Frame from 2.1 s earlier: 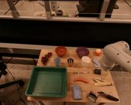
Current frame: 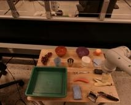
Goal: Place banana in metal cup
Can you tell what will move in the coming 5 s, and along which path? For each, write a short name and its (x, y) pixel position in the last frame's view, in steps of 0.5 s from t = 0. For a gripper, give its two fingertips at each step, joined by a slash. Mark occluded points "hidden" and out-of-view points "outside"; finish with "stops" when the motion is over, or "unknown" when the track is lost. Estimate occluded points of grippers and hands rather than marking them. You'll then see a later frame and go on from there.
robot's right gripper: (103, 80)/(100, 66) (103, 85)/(100, 70) (103, 87)/(100, 73) (102, 89)/(100, 74) (101, 90)/(99, 76) (101, 90)/(99, 75) (100, 87)/(98, 73) (101, 85)/(100, 72) (103, 85)/(102, 71) (102, 86)/(102, 73) (103, 88)/(102, 75)

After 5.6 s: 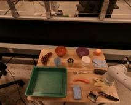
peeled yellow banana: (102, 83) (102, 83) (103, 83) (104, 82) (105, 81) (105, 80) (102, 78) (99, 76) (96, 74) (93, 72) (90, 70)
robot's right gripper: (102, 89)/(102, 76) (102, 86)/(102, 80) (103, 83)/(103, 82) (103, 82)/(103, 81) (104, 80)/(104, 80) (103, 81)/(103, 80) (101, 78)/(100, 77) (99, 76)/(99, 75) (96, 73)/(96, 72) (93, 70)/(92, 69) (88, 69)/(88, 66)

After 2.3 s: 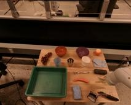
peeled yellow banana: (106, 80) (103, 79) (101, 77) (98, 75) (95, 73) (92, 71) (89, 69) (86, 67) (83, 65) (80, 63) (77, 61)
robot's right gripper: (103, 80)/(103, 79) (102, 81)/(102, 80) (99, 77)/(99, 76) (97, 74)/(97, 73) (94, 71)/(94, 70) (90, 69)/(90, 68) (85, 70)/(83, 63) (82, 65)/(82, 64) (81, 62)/(80, 61) (79, 60)/(78, 59) (77, 60)/(77, 59)

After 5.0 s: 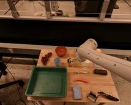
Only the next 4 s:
peeled yellow banana: (77, 61) (77, 61) (77, 60) (76, 60) (76, 60) (76, 59) (76, 59) stops

